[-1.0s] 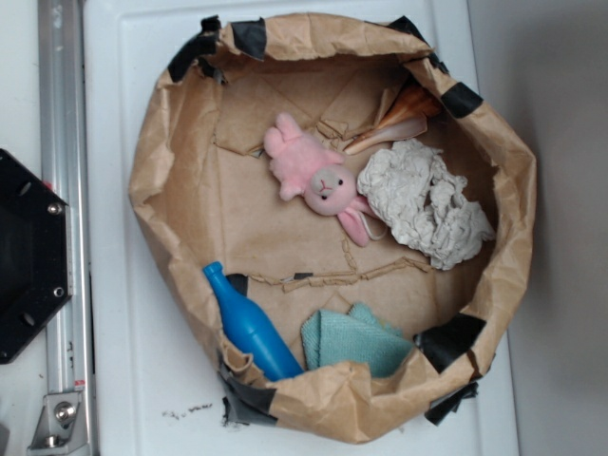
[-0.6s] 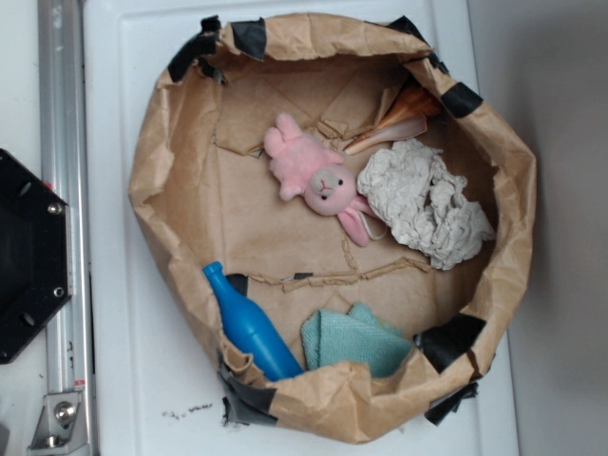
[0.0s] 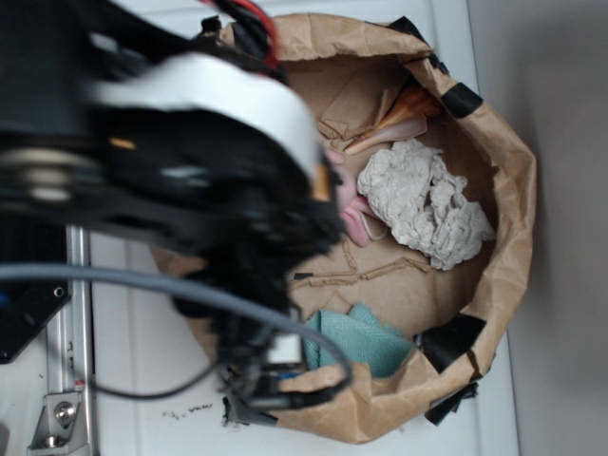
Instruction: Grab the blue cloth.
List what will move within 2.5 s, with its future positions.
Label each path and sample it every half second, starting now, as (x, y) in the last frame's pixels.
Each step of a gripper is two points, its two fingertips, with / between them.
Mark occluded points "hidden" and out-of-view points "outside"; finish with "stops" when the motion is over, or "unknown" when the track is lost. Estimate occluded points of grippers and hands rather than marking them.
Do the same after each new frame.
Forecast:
blue-green cloth: (356, 346) (356, 346) (356, 346) hidden hidden (389, 266)
blue plastic bottle: hidden (255, 328) (257, 330) (266, 345) (275, 351) (275, 329)
robot's right gripper: (277, 208)/(281, 338) (357, 235)/(350, 335) (375, 272)/(354, 361) (387, 339)/(355, 421) (384, 365)/(358, 423) (385, 295)/(382, 335)

